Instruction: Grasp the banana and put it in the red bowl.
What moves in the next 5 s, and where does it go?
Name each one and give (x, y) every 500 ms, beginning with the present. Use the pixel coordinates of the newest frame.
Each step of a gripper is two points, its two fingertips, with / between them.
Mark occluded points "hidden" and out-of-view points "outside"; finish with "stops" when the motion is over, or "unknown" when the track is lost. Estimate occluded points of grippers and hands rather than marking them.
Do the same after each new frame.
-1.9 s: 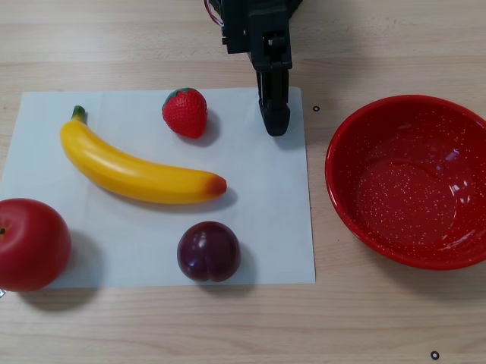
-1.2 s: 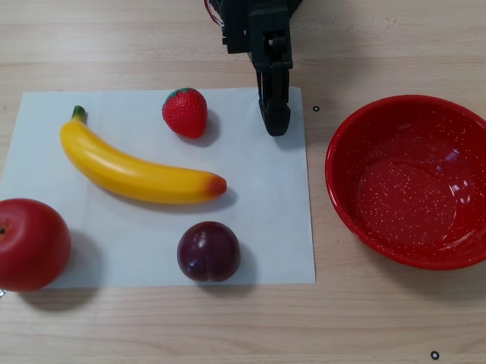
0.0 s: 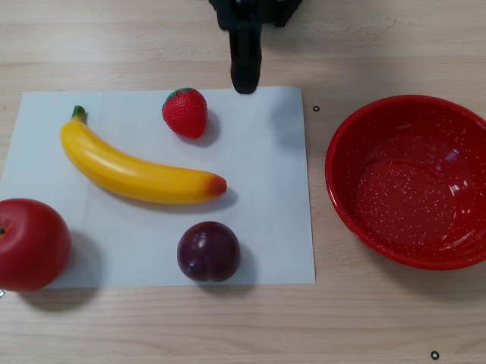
black robot gripper: (245, 88)/(245, 93) (200, 69)/(196, 73) (161, 70)/(154, 73) (141, 87)/(125, 111) (133, 90)/(100, 163) (130, 105)/(95, 191) (128, 124)/(94, 213) (137, 131)/(110, 222) (138, 135)/(112, 226) (137, 139)/(110, 230) (133, 143)/(108, 219)

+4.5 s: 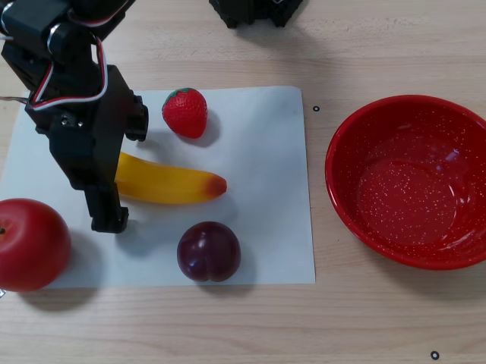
yellow banana: (134, 173) (132, 168) (129, 164) (129, 156) (125, 146) (138, 126) (192, 106) (275, 97) (364, 120) (414, 168) (440, 182)
black robot gripper: (137, 139)/(110, 230) (133, 143)/(108, 219) (130, 148)/(107, 208) (130, 145)/(109, 198) (127, 135)/(105, 188) (142, 115)/(125, 169) (203, 103)/(197, 149) (283, 93)/(301, 135) (361, 100)/(412, 142) (393, 122)/(459, 151) (394, 121)/(436, 137)

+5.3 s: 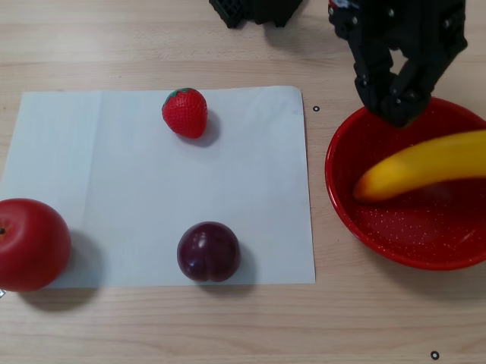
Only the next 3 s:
black robot gripper: (392, 121)/(401, 125) (347, 128)/(354, 132) (302, 134)/(307, 139) (257, 141)/(260, 146) (260, 138)/(262, 143) (262, 135)/(264, 139) (265, 132)/(267, 136)

